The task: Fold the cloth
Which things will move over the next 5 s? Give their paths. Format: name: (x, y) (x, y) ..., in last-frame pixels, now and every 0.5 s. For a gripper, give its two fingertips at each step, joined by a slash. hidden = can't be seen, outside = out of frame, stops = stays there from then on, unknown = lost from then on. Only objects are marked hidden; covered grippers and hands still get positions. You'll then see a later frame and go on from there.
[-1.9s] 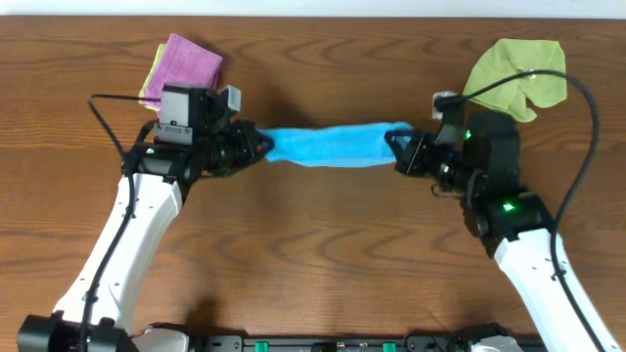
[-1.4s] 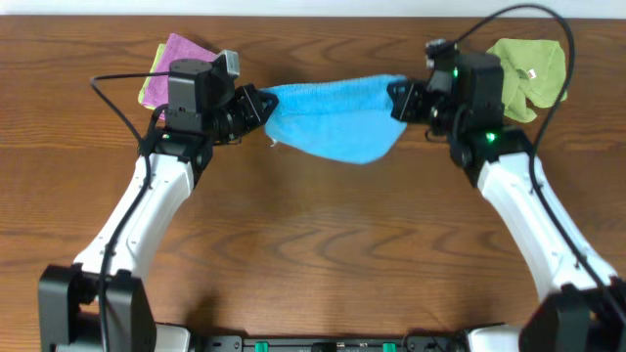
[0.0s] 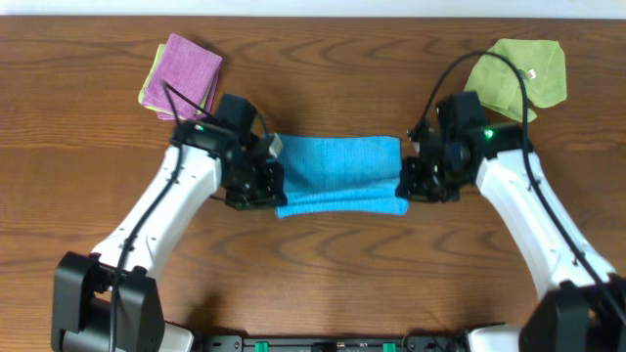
blue cloth: (340, 175) (343, 174) (340, 163) (338, 161) (337, 159) (334, 155) (332, 155) (330, 155) (328, 155) (326, 154) (323, 153)
robot's left gripper: (285, 203)/(286, 203) (289, 201)/(290, 201) (287, 176)/(288, 176) (283, 169)/(284, 168) (282, 162)/(283, 161) (279, 151)/(280, 151) (252, 160)/(272, 154) (237, 164)/(273, 155) (264, 137)/(267, 136) (273, 155)/(274, 155) (275, 161)/(276, 160)
robot's right gripper: (399, 195)/(399, 195) (401, 186)/(401, 186) (395, 155)/(395, 155) (388, 142)/(388, 142) (386, 141)/(386, 141) (386, 132)/(386, 132) (396, 135)/(408, 136) (399, 136)/(423, 138) (386, 141)/(413, 147) (380, 148)/(406, 156) (369, 144)/(382, 149)

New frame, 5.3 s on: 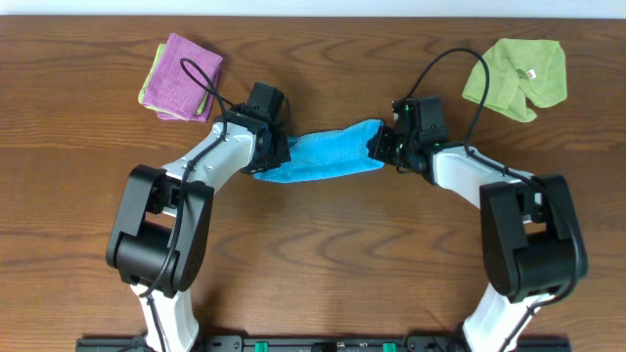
blue cloth: (322, 153) (321, 144) (317, 143) (306, 147) (293, 148) (282, 151) stops
robot's left gripper: (275, 161)/(276, 160) (276, 161)/(277, 161) (276, 151)/(277, 151) (277, 140)/(277, 140) (256, 136)/(256, 136) (202, 125)/(202, 124) (201, 125)/(202, 124) (201, 125)/(202, 125) (185, 141)/(225, 121) (213, 154)/(248, 131) (236, 177)/(265, 152)
robot's right gripper: (369, 143)/(369, 143) (367, 122)/(367, 122) (357, 127)/(357, 127) (333, 132)/(333, 132) (312, 129)/(312, 129) (287, 139)/(287, 139) (270, 154)/(280, 151) (252, 153)/(271, 147) (285, 145)/(327, 135) (372, 158)/(420, 145) (410, 227)/(460, 218)

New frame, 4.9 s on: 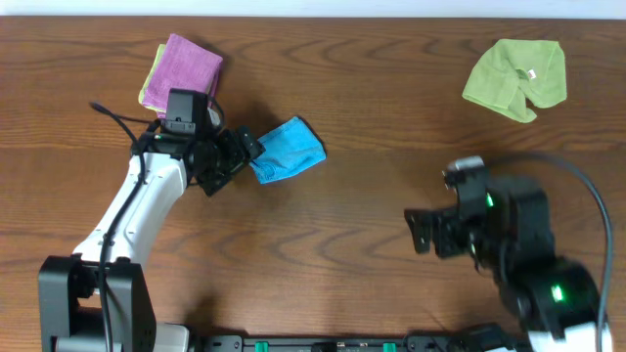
blue cloth: (286, 151) (286, 151) (286, 151) (286, 151) (287, 150) (293, 146) (298, 141) (276, 101) (231, 55) (181, 36) (185, 48)
robot's left gripper: (234, 174)/(263, 149) (245, 189)/(271, 162) (261, 188)/(285, 161) (261, 183)/(285, 157) (260, 177)/(283, 152) (264, 179)/(288, 153) (283, 162)/(283, 161) (283, 115)/(283, 115) (210, 50)/(211, 49) (180, 42)/(180, 41) (183, 58)/(184, 57)
robot's right gripper: (407, 215)/(457, 204) (415, 239)/(464, 235) stops

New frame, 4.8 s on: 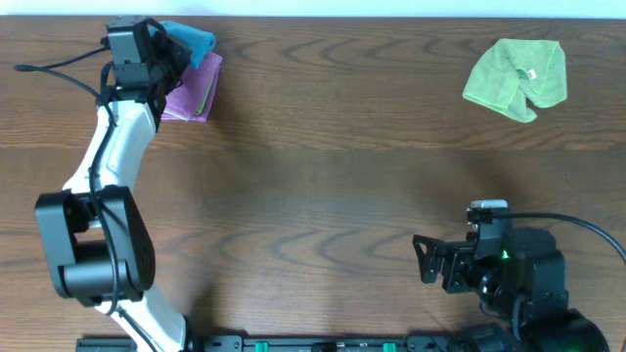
blue cloth: (182, 44) (190, 55) (189, 59) (187, 61) (186, 62) stops
robot's left gripper: (181, 49)/(181, 48) (186, 74)/(186, 73) (177, 91)/(184, 80) (151, 104)/(169, 74) (140, 98)/(164, 63) (157, 60)/(158, 59) (173, 75)/(174, 74) (162, 80)/(162, 79) (161, 77)/(166, 70) (141, 89)/(175, 62) (140, 132)/(181, 108)

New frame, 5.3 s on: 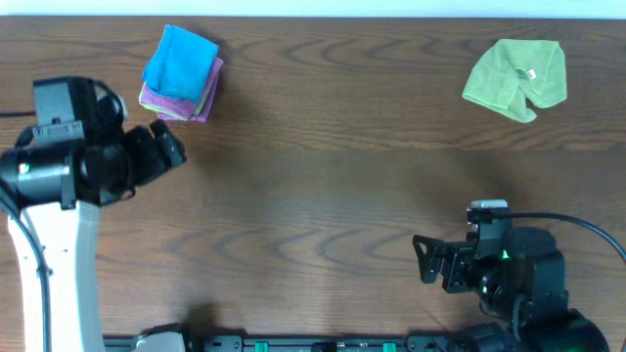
robot's left gripper: (139, 171)/(183, 147) (102, 215)/(162, 198) (114, 235)/(173, 226) (141, 240)/(194, 239) (156, 245)/(206, 248) (156, 253)/(205, 256) stops
robot's right gripper: (415, 239)/(464, 236) (415, 239)/(464, 236) (415, 239)/(464, 236) (415, 239)/(464, 237) (415, 239)/(464, 237) (415, 239)/(464, 237) (415, 239)/(464, 237) (415, 239)/(464, 237) (415, 239)/(464, 237) (432, 244)/(483, 242) (434, 246)/(484, 244)

